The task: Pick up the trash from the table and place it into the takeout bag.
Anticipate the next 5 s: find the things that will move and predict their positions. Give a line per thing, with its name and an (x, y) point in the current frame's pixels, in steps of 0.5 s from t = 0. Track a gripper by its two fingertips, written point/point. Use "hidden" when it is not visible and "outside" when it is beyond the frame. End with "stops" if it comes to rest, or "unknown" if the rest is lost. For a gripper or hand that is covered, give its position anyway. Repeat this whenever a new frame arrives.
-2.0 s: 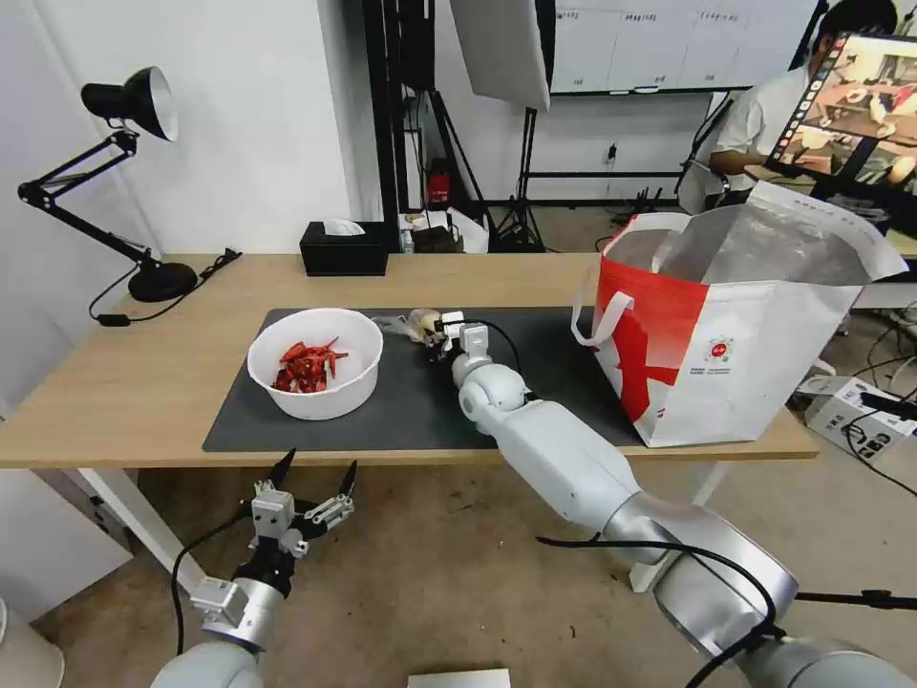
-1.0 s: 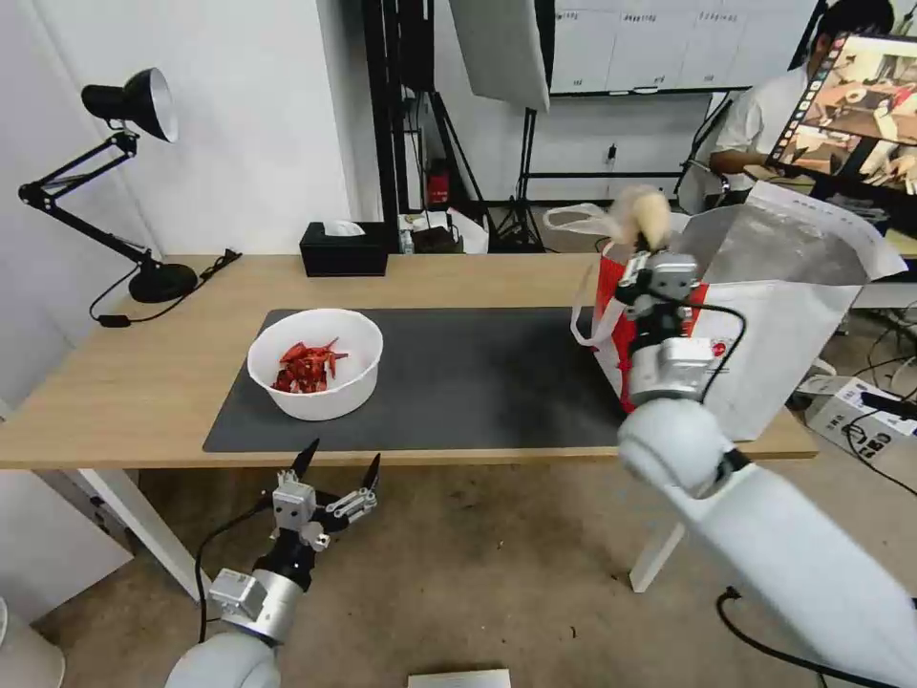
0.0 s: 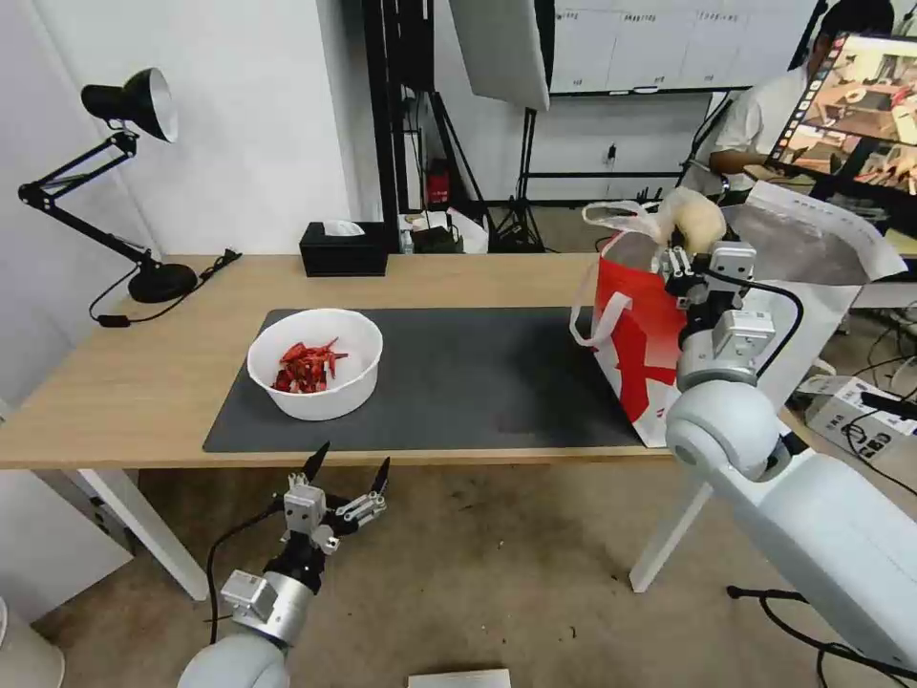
robot's left gripper: (327, 447)/(389, 461) (326, 445)/(389, 460) (322, 440)/(386, 455) (313, 438)/(377, 451) (313, 447)/(376, 461) (310, 461)/(374, 475) (302, 461)/(367, 475) (302, 463)/(366, 476) (294, 452)/(360, 467) (251, 359)/(320, 375) (242, 324)/(307, 342)
robot's right gripper: (730, 228)/(678, 226) (740, 245)/(657, 241) (674, 224)/(595, 227) (596, 346)/(528, 362) (586, 448)/(520, 464) (582, 463)/(517, 476) (585, 457)/(521, 470) (593, 450)/(528, 463) stops

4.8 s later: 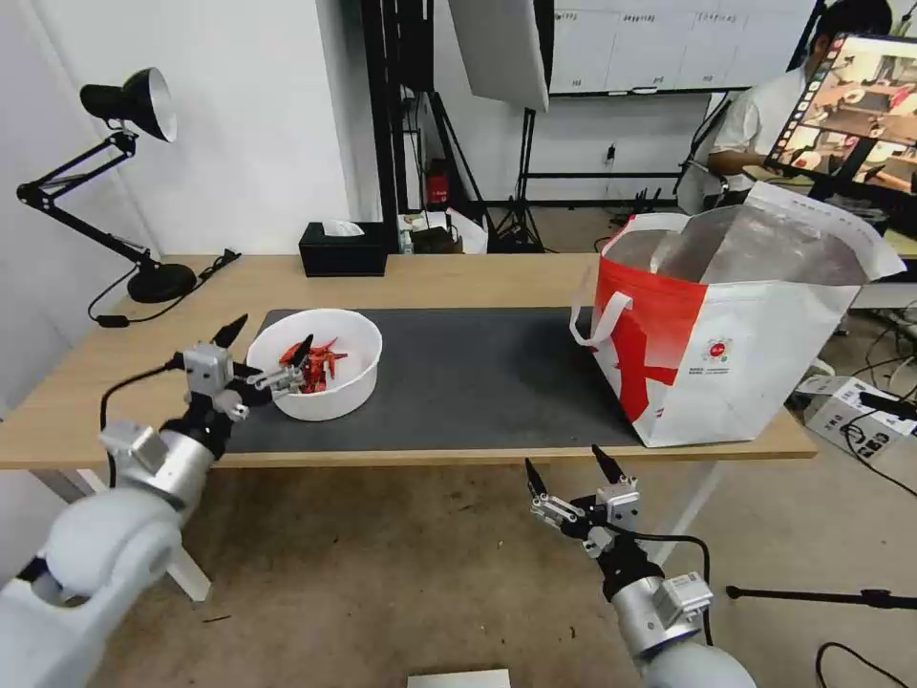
white bowl with red crayfish shells: (315, 364) (315, 364) (315, 364) (315, 364) (315, 364) (317, 363) (316, 363) (314, 363) (313, 365) (316, 343) (331, 284)
robot's left gripper: (244, 319)/(312, 338) (234, 339)/(293, 345) (222, 370)/(276, 360) (225, 370)/(275, 353) (241, 370)/(289, 352) (246, 373)/(294, 355) (256, 371)/(282, 362) (267, 368)/(267, 368) (265, 373)/(265, 372) (265, 353)/(265, 352) (272, 266)/(272, 266)

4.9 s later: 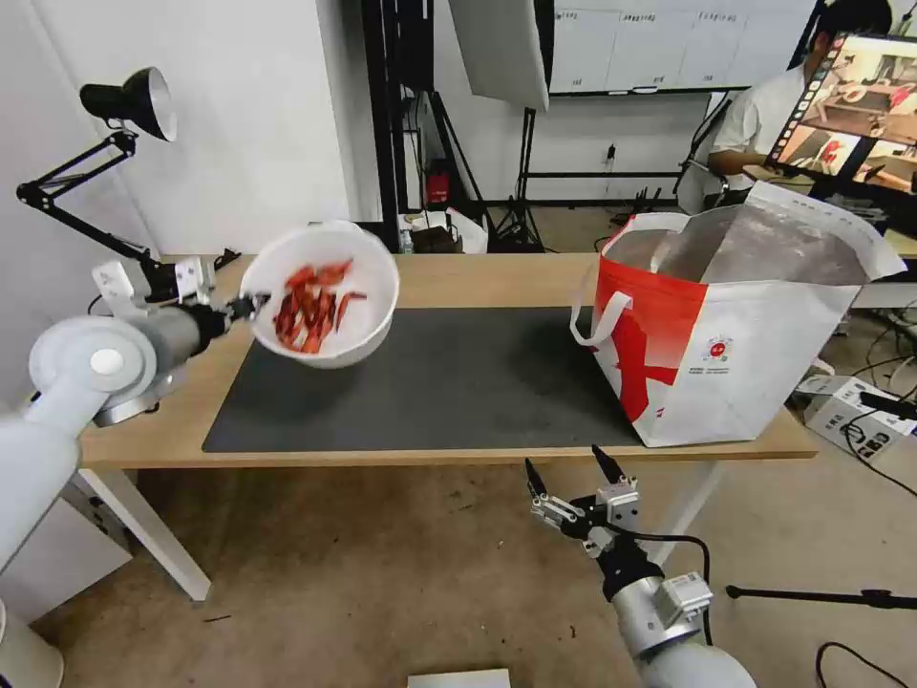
white bowl with red crayfish shells: (321, 294) (370, 243) (457, 208) (572, 152) (661, 151) (704, 176) (722, 209) (718, 264) hidden hidden hidden
robot's left gripper: (270, 285)/(270, 285) (297, 221)/(298, 221) (401, 201)/(401, 201) (502, 146)/(502, 146) (587, 141)/(587, 141) (624, 150)/(624, 150) (654, 168)/(654, 168) (657, 227)/(657, 227) (663, 245)/(685, 255) (650, 207)/(712, 229) (556, 137)/(626, 160)

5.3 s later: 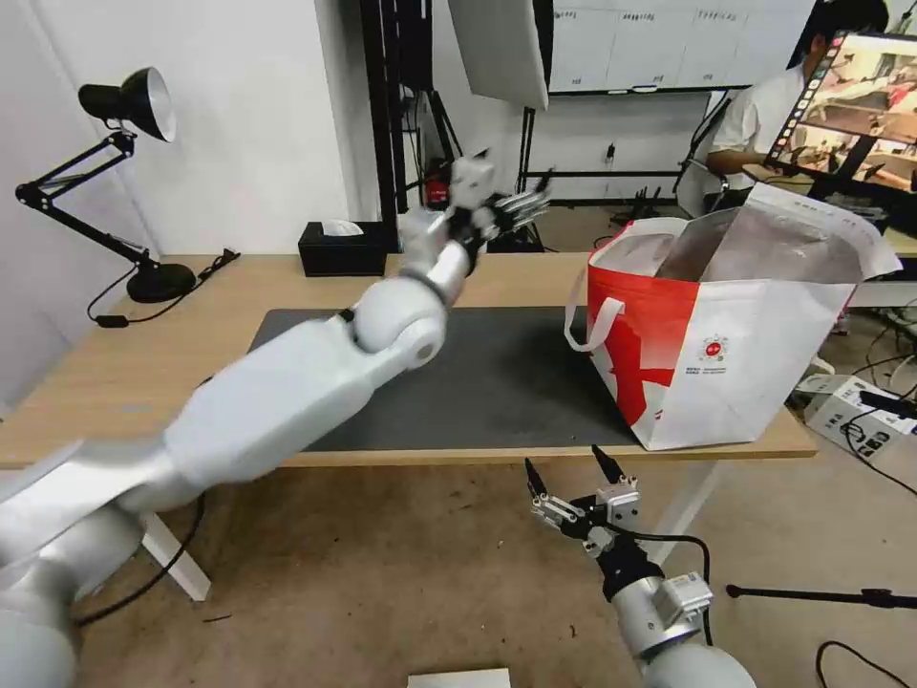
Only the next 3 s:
robot's left gripper: (480, 157)/(548, 174) (324, 222)/(390, 235) (277, 299)/(342, 305) (215, 378)/(285, 375) (205, 437)/(276, 436) (207, 460)/(278, 459) (208, 460)/(279, 458)

